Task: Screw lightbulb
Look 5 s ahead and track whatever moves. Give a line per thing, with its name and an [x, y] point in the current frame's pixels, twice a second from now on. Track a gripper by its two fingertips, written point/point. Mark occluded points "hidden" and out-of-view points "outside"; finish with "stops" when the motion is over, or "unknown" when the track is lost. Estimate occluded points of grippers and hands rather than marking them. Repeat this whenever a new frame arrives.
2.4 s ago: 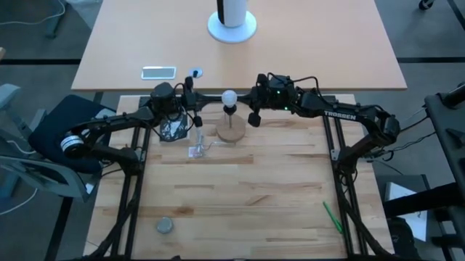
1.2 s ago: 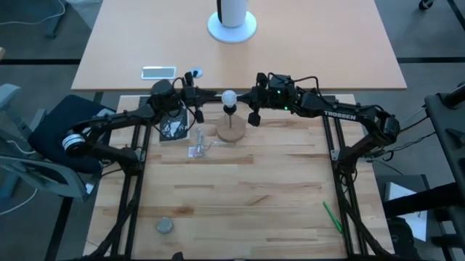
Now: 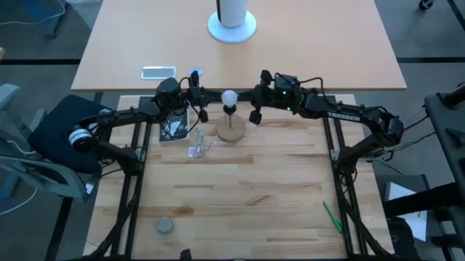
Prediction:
bundled power cord with tag: [198, 145] [202, 146] [206, 147] [206, 147] [206, 147] [208, 148] stops

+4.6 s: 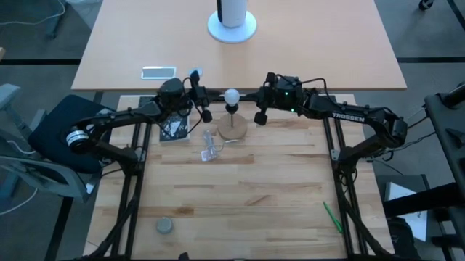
robot's left gripper: [222, 93]/[222, 93] [223, 94]/[223, 94] [225, 97]/[225, 97] [225, 98]/[225, 98] [226, 95]/[226, 95] [227, 100]/[227, 100] [225, 92]/[225, 92] [227, 100]/[227, 100] [225, 93]/[225, 93] [227, 94]/[227, 94] [229, 99]/[229, 99]

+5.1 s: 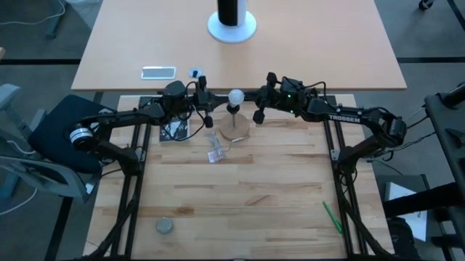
white light bulb: [236, 98] [233, 102] [233, 102] [233, 102] [232, 101] [231, 100] [230, 99] [239, 95] [252, 109] [264, 128] [271, 143]
robot's left gripper: [229, 99]/[229, 99] [226, 96]/[226, 96] [226, 102]/[226, 102] [226, 104]/[226, 104] [226, 104]/[226, 104] [226, 104]/[226, 104] [226, 104]/[226, 104] [226, 106]/[226, 106] [218, 103]/[218, 103] [210, 102]/[210, 102] [210, 103]/[210, 103]
robot's right gripper: [243, 95]/[243, 95] [245, 95]/[245, 95] [242, 103]/[242, 103] [239, 106]/[241, 98] [233, 110]/[236, 97] [231, 106]/[233, 97] [231, 103]/[232, 97] [240, 97]/[242, 91] [255, 116]/[257, 111] [264, 133]/[265, 129] [272, 149]/[272, 145]

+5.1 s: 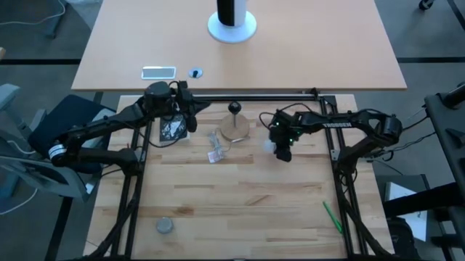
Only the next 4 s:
white light bulb: [272, 146] [272, 152] [269, 154] [267, 158] [267, 156] stops
robot's left gripper: [210, 104]/[210, 104] [210, 125]/[210, 125] [196, 141]/[196, 141] [184, 148]/[184, 148] [180, 149]/[180, 149] [187, 156]/[187, 156] [190, 159]/[190, 159] stops
robot's right gripper: [274, 152]/[274, 148] [275, 158]/[275, 152] [271, 155]/[272, 147] [277, 162]/[276, 153] [293, 153]/[293, 144] [300, 161]/[299, 154] stops

